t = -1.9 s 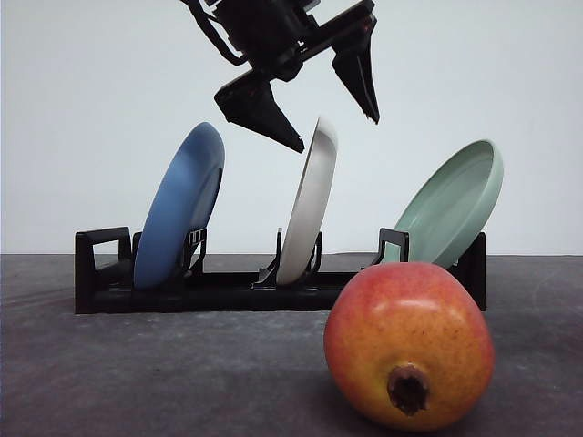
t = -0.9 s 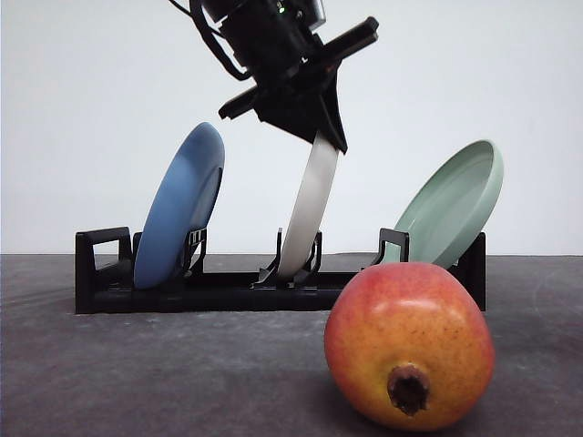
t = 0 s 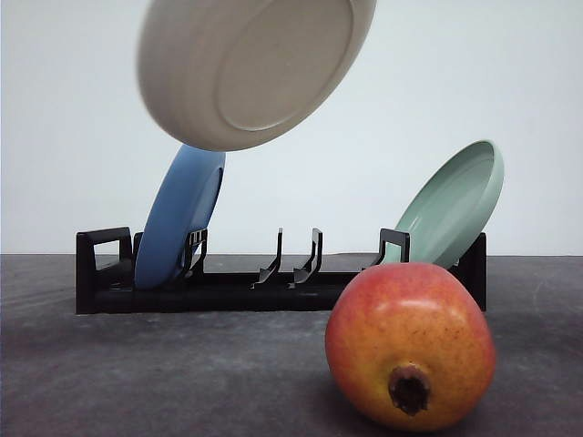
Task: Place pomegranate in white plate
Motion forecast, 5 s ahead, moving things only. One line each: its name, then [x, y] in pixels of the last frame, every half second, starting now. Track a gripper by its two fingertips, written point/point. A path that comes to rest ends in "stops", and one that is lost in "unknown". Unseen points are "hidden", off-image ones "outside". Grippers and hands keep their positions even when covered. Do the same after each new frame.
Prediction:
white plate: [258, 51] [162, 147] [150, 244] [137, 342] [135, 361] stops
red-orange pomegranate: [409, 345] [409, 345] [409, 345] [409, 345] [409, 345] [409, 345] [409, 345] [409, 345] [414, 344] [371, 322] [245, 268]
robot's left gripper: outside [256, 113]/[256, 113] [197, 291]/[198, 292] [218, 385]/[218, 386] [201, 363]/outside [164, 186]/[234, 191] outside outside stops
robot's right gripper: outside outside outside outside outside outside [398, 88]/[474, 164] [370, 282]/[482, 319] [349, 378]/[467, 397] [373, 367]/[466, 375] [200, 210]/[272, 228]

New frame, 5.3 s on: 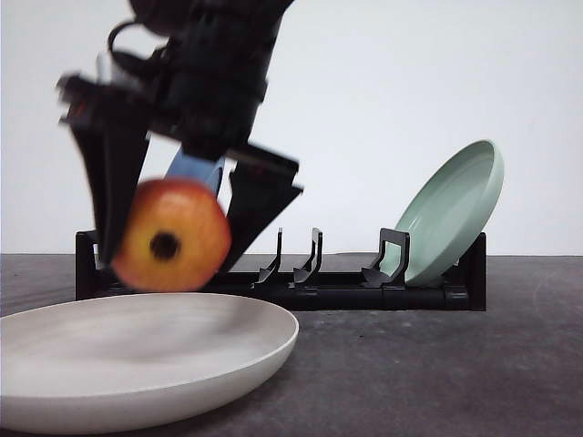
red-orange pomegranate: [169, 236] [150, 295] [152, 309] [148, 310] stops
robot's right gripper: [124, 263]/[199, 272] [101, 341]/[183, 339] [91, 361]/[191, 353] [97, 316]/[203, 316] outside/[358, 29] outside outside outside stops

